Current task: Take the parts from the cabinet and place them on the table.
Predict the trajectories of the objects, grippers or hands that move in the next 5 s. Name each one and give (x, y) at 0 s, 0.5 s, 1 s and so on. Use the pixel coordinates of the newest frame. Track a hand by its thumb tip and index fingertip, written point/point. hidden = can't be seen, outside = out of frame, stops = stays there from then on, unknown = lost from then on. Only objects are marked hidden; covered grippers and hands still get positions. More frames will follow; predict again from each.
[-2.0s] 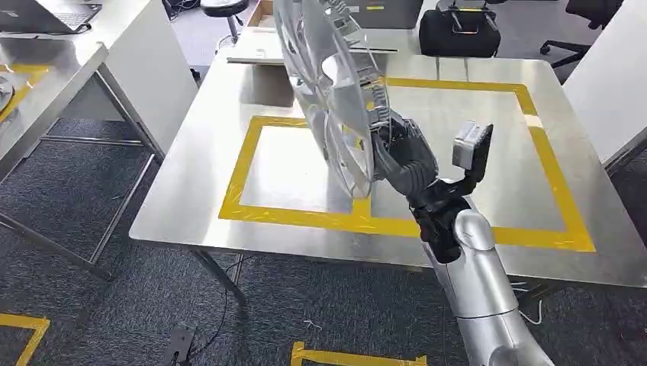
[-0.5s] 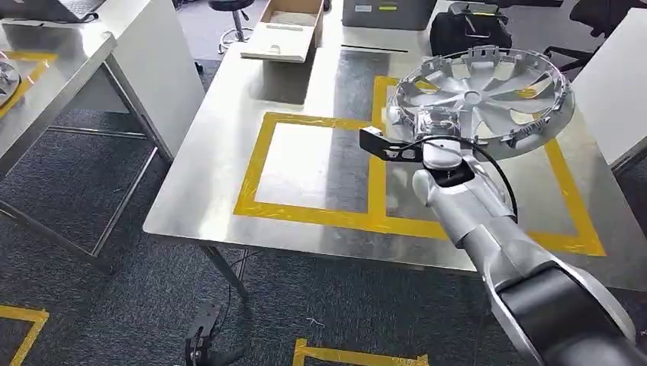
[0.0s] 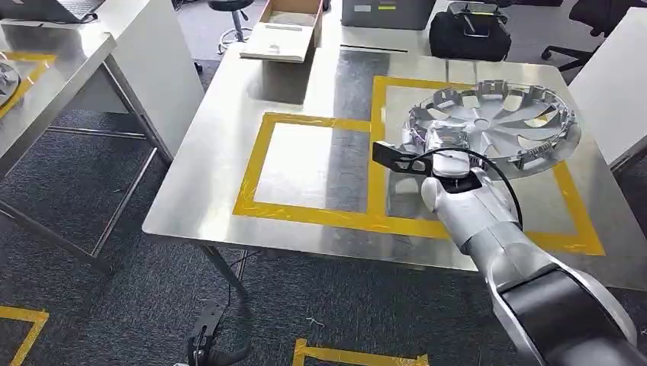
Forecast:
silver wheel cover: (491, 129) (479, 142) (467, 154) (458, 164) (461, 165) (464, 166) (463, 166) stops
right robot hand: (429, 127)/(447, 121) (424, 126)/(439, 114) (419, 125)/(430, 107) (414, 123)/(424, 101) outside outside outside outside outside outside outside

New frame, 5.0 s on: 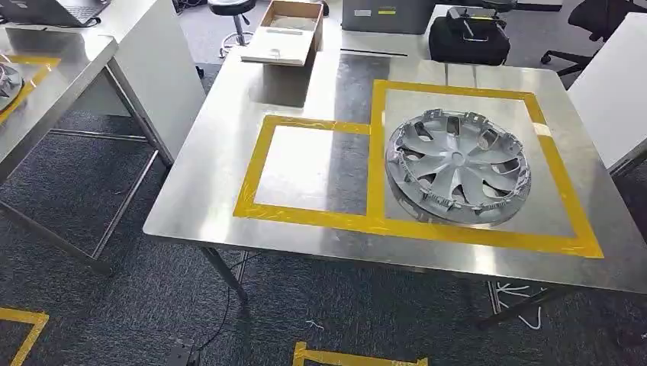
silver wheel cover: (458, 166) (458, 166) (458, 166) (453, 163) (449, 160) (445, 156) (438, 148) (436, 130) (431, 111) (429, 94) (428, 79)

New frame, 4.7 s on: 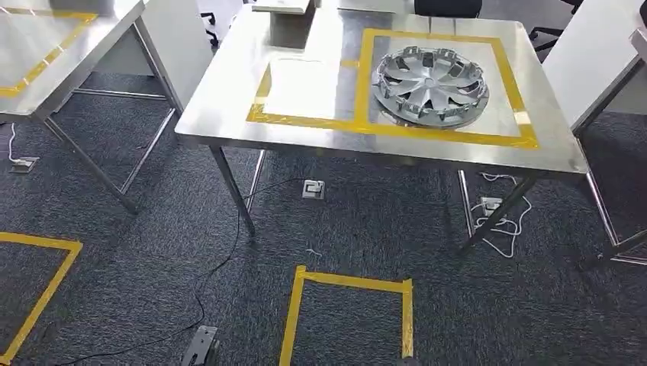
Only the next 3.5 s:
silver wheel cover: (430, 87) (427, 73) (424, 60) (421, 54) (420, 48) (420, 42) (419, 37) (416, 34)
human hand: outside outside outside (27, 332)/(37, 351) (33, 322)/(43, 341) (43, 306)/(54, 324) (52, 294)/(63, 312) (59, 288)/(70, 304)

